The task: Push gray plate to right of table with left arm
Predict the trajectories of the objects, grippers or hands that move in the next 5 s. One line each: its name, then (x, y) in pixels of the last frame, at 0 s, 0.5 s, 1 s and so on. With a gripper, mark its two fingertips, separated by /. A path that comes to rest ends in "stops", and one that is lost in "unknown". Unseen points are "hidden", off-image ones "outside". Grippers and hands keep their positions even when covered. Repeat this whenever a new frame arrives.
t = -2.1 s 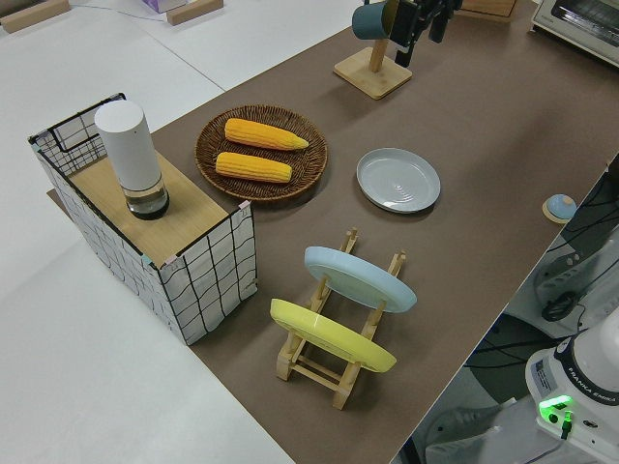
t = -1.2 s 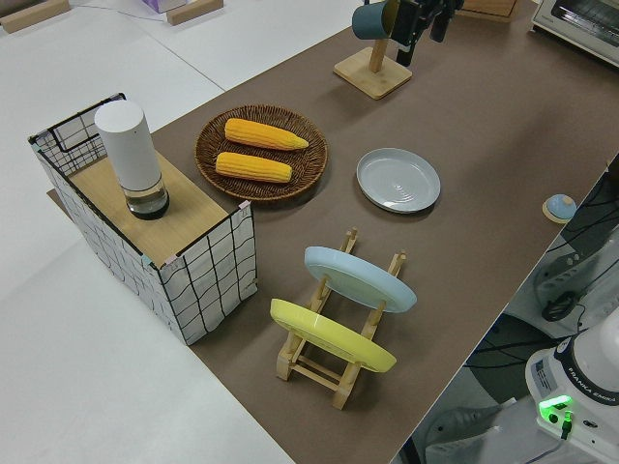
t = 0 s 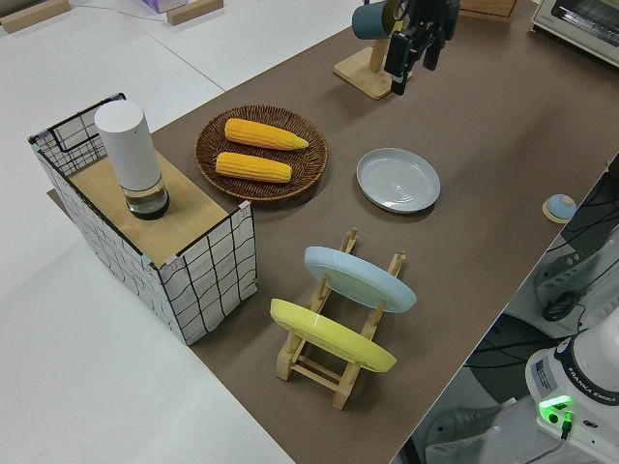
black robot gripper: (398, 93)/(428, 68) (391, 118)/(421, 92) (384, 142)/(413, 117) (378, 167)/(406, 141) (377, 185)/(405, 160) (377, 202)/(404, 177) (377, 210)/(403, 185) (377, 211)/(402, 186) (376, 212)/(401, 188) (381, 208)/(392, 196) (387, 203)/(390, 198)

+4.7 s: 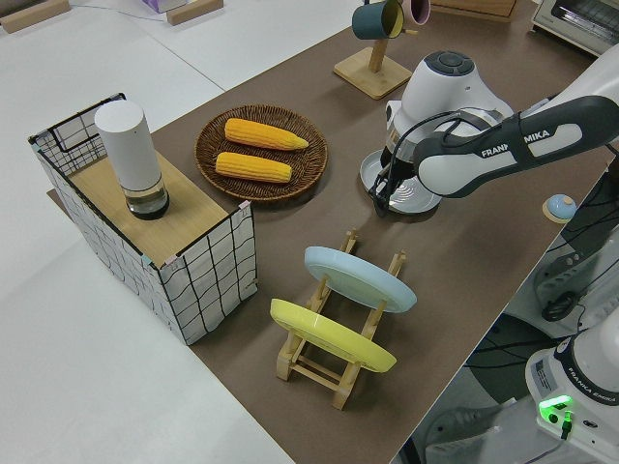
gray plate: (401, 182) (407, 177) (412, 172) (420, 165) (433, 153) (450, 141) (464, 130) (477, 120) (490, 111) (505, 104) (514, 98)
black robot gripper: (383, 206)/(387, 200) (390, 201)/(393, 195) (396, 196)/(400, 191) (403, 189)/(408, 184) (415, 177)/(420, 172) (433, 165)/(437, 159) (449, 153)/(453, 148) (464, 142)/(468, 137) (480, 133)/(483, 128) (495, 125)/(499, 121) (505, 120)/(508, 115)

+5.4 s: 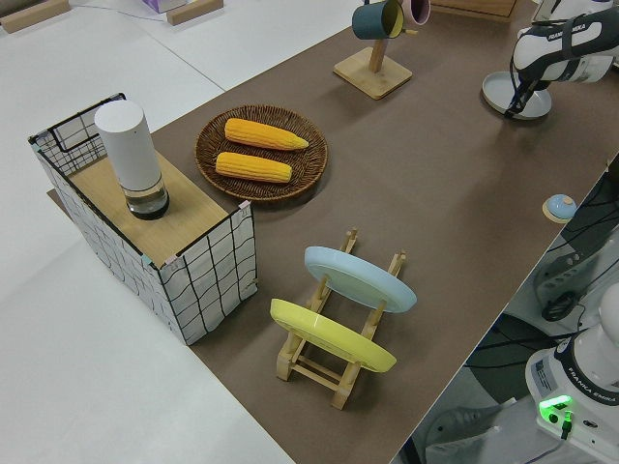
black robot gripper: (508, 117)/(511, 112) (505, 122)/(517, 108) (503, 124)/(519, 105) (498, 121)/(515, 102) (482, 112)/(500, 92) (464, 108)/(484, 87) (446, 103)/(467, 83) (431, 102)/(455, 81) (417, 100)/(445, 77) (411, 91)/(442, 68) (404, 83)/(439, 59)

